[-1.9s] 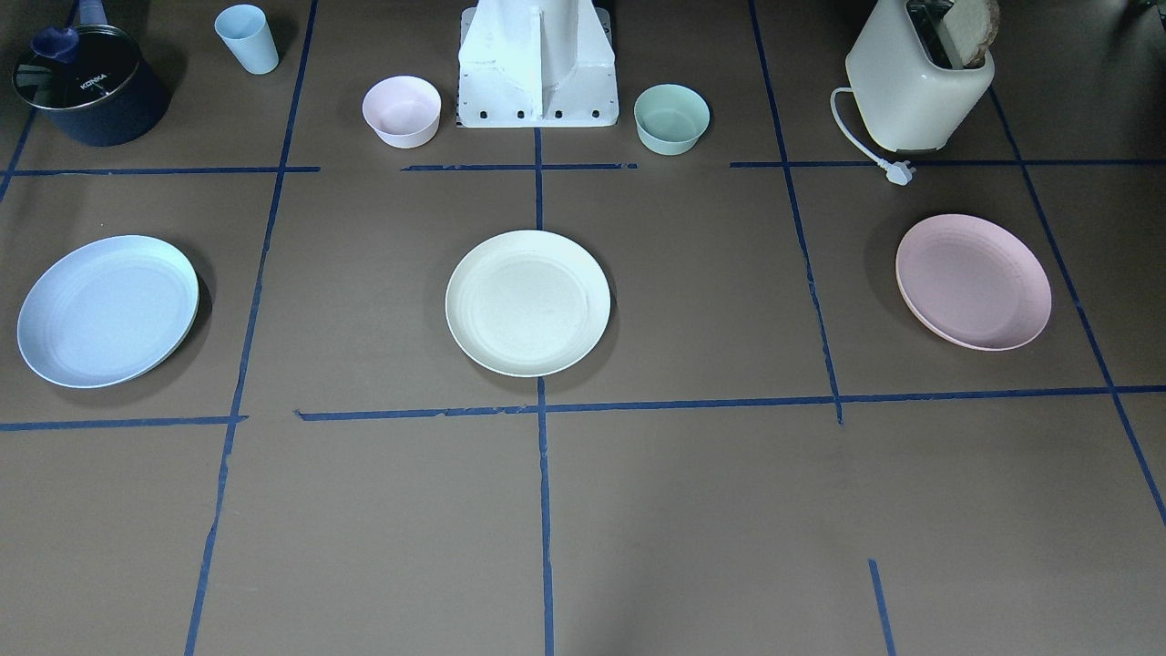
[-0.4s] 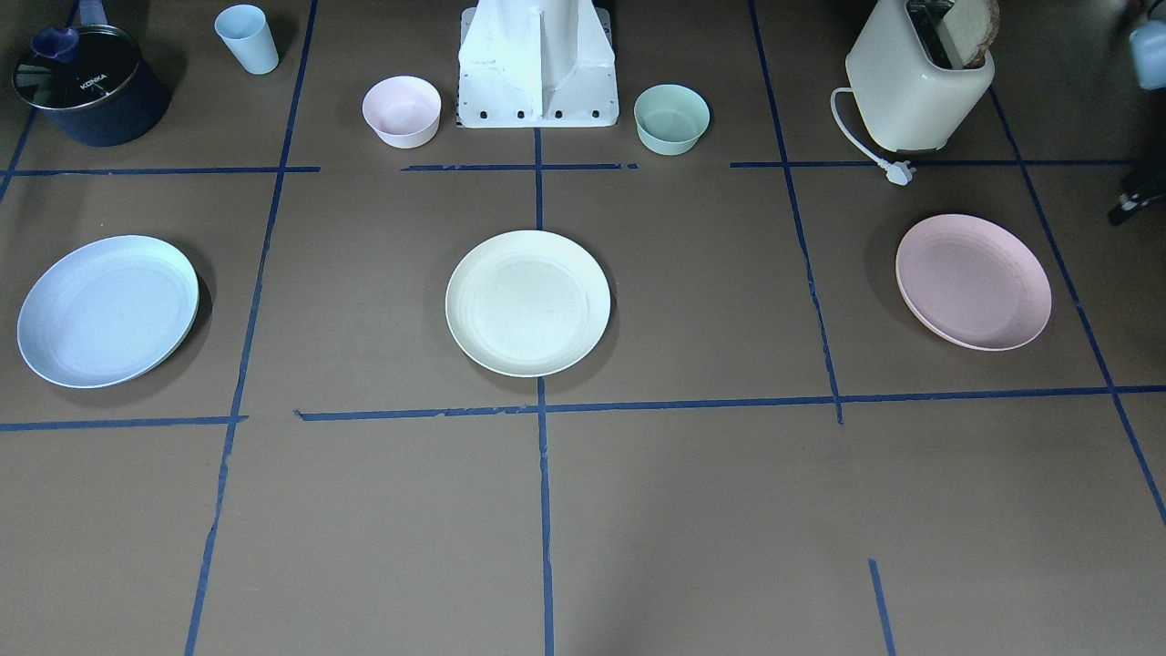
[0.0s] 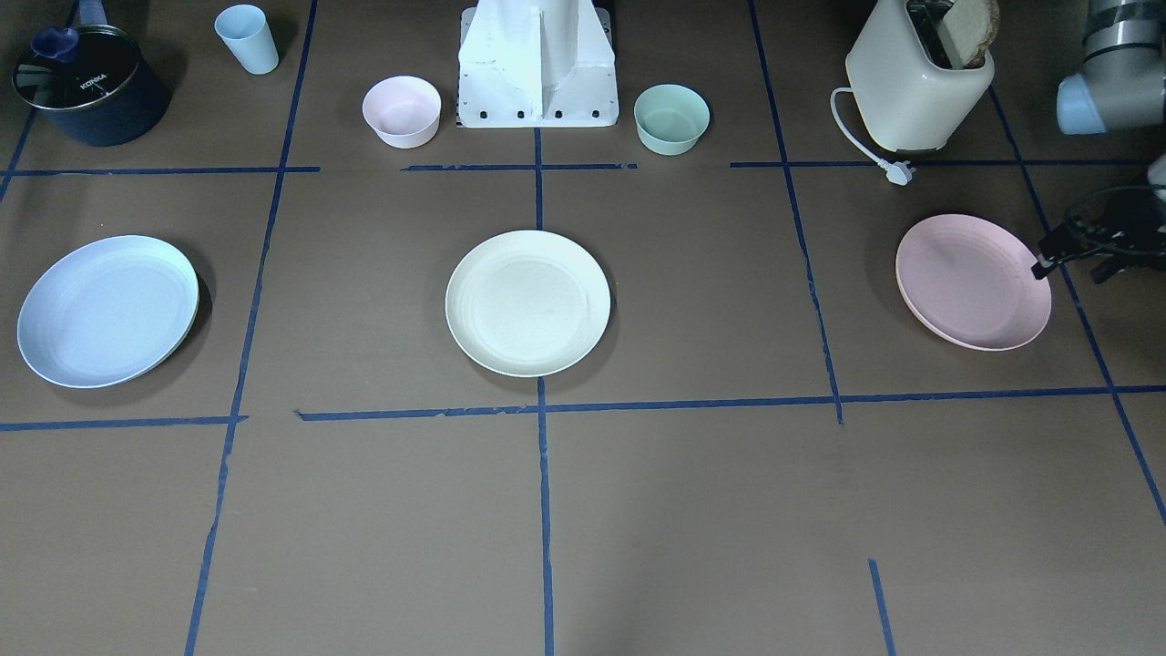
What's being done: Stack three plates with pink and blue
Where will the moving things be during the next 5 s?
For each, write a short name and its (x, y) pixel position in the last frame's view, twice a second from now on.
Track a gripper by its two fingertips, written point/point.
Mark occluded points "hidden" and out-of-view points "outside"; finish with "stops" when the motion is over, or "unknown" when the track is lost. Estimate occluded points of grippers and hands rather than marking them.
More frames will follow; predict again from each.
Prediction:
pink plate: (973, 281) (973, 281) (952, 278) (875, 289) (755, 318) (665, 312) (581, 299) (525, 292) stops
robot's left gripper: (1088, 280)/(1033, 276) (1053, 292)/(1003, 291) (1016, 287)/(1008, 287) (982, 281)/(979, 281) (848, 311)/(846, 311) (678, 307)/(675, 307) (608, 287)/(605, 287) (604, 284)/(593, 283) (725, 312)/(670, 303) (985, 337)/(921, 319) outside

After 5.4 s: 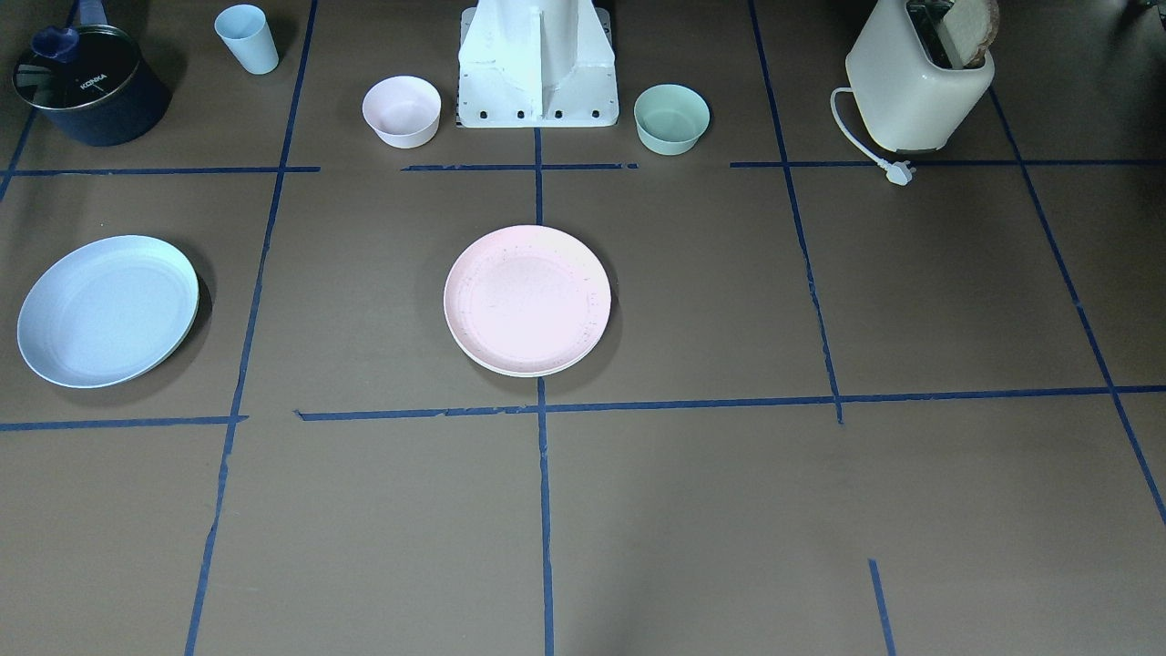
light blue plate: (108, 312) (108, 312) (108, 312) (108, 312) (108, 312) (150, 318) (256, 323) (411, 318) (516, 298) (524, 298) (525, 298)
robot's right gripper: outside outside (28, 307)/outside (52, 312)/outside (41, 321)/(34, 321) (66, 321)/(63, 321) (159, 329)/(157, 330) (360, 303)/(357, 303) (449, 285)/(446, 285) (458, 283)/(446, 283) (398, 312)/(336, 313)

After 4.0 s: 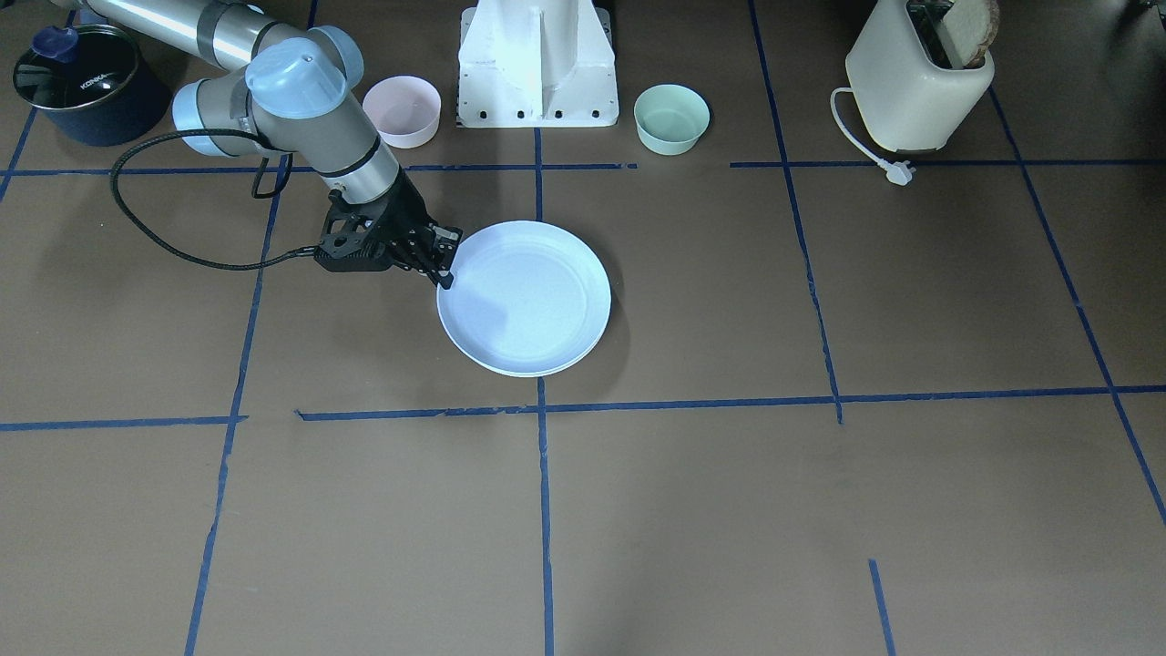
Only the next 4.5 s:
robot's right gripper: (450, 285)/(447, 285) (459, 283)/(444, 283) (385, 316)/(322, 318) (121, 350)/(33, 364) outside outside stops

